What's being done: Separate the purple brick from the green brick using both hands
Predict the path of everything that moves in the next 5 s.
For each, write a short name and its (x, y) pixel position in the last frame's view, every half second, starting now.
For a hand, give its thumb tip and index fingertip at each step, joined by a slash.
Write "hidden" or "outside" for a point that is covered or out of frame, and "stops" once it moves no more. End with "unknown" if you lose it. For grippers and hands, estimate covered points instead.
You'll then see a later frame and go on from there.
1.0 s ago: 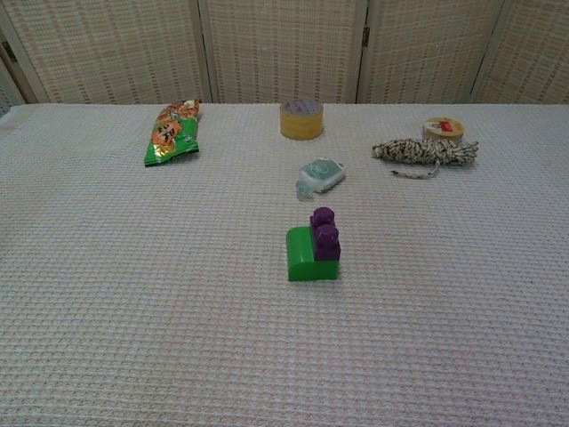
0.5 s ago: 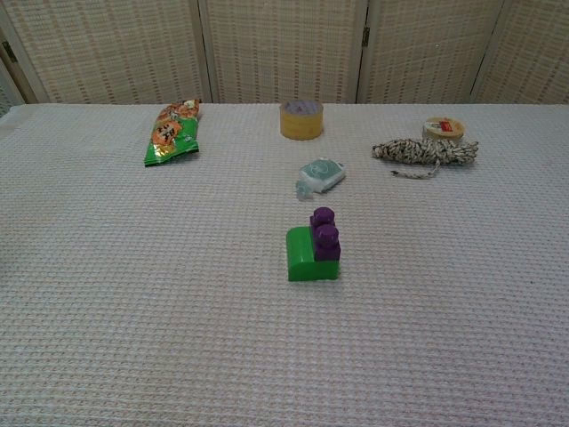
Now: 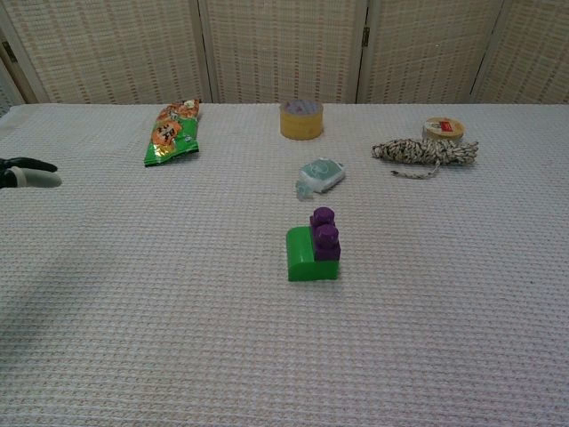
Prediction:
purple brick: (325, 235) (325, 235) (325, 235) (325, 235) (325, 235) (325, 235) (325, 234) (326, 232) (326, 229) (325, 226) (328, 206)
green brick: (312, 254) (312, 254) (312, 254) (312, 254) (312, 254) (312, 254) (312, 253) (314, 251) (313, 249) (313, 246) (318, 230)
left robot hand: (0, 262)/(60, 181) (152, 257)/(206, 206) (256, 244)/(301, 211) (305, 251)/(349, 200) (309, 262)/(346, 194) (300, 263)/(320, 204) (306, 267)/(320, 214) (318, 259)/(327, 209) (319, 255)/(324, 207) (319, 251)/(321, 204) (323, 233)/(321, 183)

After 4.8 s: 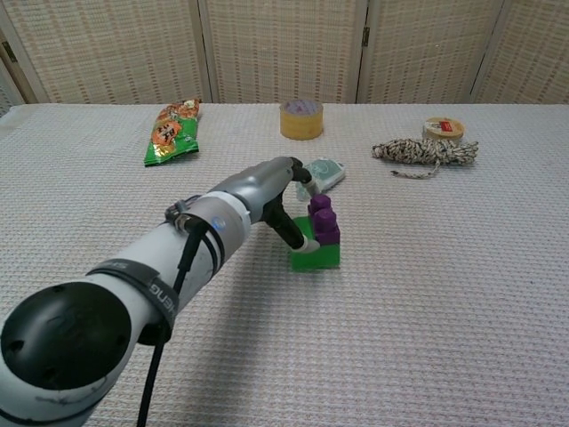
purple brick: (324, 221) (333, 185) (344, 167) (357, 156) (373, 165) (366, 149) (371, 150) (350, 138) (310, 144) (248, 201) (244, 238)
green brick: (314, 242) (325, 212) (339, 198) (354, 191) (360, 198) (360, 187) (360, 184) (380, 184) (415, 183) (482, 201) (516, 234)
left robot hand: (319, 245)/(318, 198) (329, 214)/(325, 161) (341, 199)/(333, 141) (355, 189)/(343, 129) (368, 199)/(357, 140) (364, 181)/(349, 125) (368, 180)/(357, 125) (346, 166)/(334, 114) (305, 171)/(296, 122) (241, 225)/(242, 178) (235, 259)/(243, 211)
right robot hand: outside outside outside (414, 212)/(371, 157) (368, 206)/(325, 158) (368, 211)/(331, 165) (363, 206)/(343, 164) (383, 208)/(365, 163) (420, 210)/(399, 160) (488, 231)/(455, 175) (524, 262)/(480, 213)

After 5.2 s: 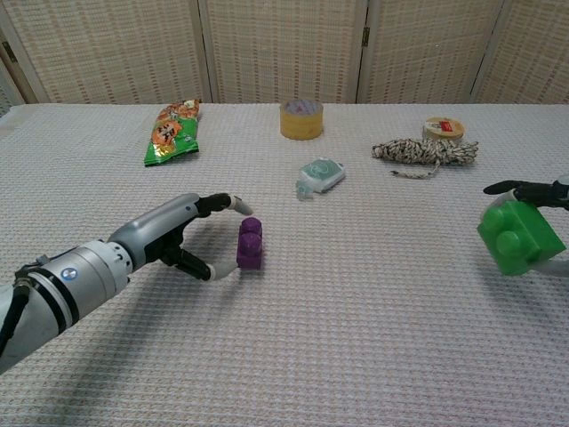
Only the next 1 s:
green brick: (519, 238) (461, 249) (461, 249)
left robot hand: (238, 263)/(252, 213) (226, 238)/(244, 173) (35, 226)/(79, 146)
right robot hand: (529, 265)/(481, 218) (551, 246)/(490, 167) outside

